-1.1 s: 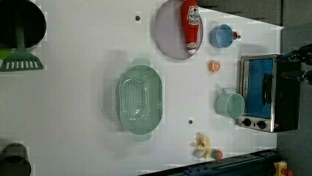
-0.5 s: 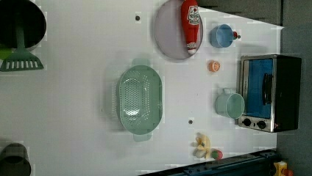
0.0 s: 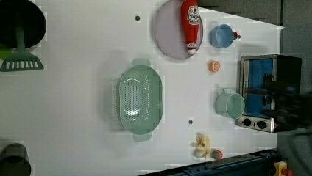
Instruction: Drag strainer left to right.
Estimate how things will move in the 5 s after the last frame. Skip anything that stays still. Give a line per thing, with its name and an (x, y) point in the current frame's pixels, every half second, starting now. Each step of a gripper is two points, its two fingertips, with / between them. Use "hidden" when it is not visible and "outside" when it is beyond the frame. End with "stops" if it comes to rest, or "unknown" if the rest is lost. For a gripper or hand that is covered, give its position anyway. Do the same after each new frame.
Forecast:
green oval strainer: (139, 100) (139, 100) (140, 100) (140, 100) (141, 100) (143, 98) (147, 98) (160, 98) (174, 97) (186, 97) (197, 96)
black robot gripper: (245, 90)/(261, 112) (169, 98)/(186, 121) (136, 93)/(146, 118) (132, 92)/(140, 116) (141, 84)/(145, 107) (144, 86)/(148, 108) (152, 85)/(155, 107) (164, 85)/(167, 107) (176, 86)/(179, 107) (188, 86)/(190, 107) (199, 86)/(201, 106)

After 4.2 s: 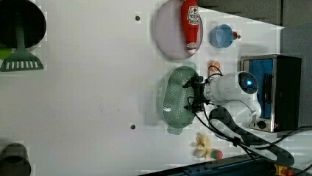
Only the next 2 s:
green oval strainer: (180, 97) (191, 96) (202, 95) (209, 95) (209, 95)
black robot gripper: (182, 87)/(185, 107) (193, 86)/(196, 106) (204, 85)/(206, 105) (211, 85)/(215, 105) (213, 86)/(218, 105)

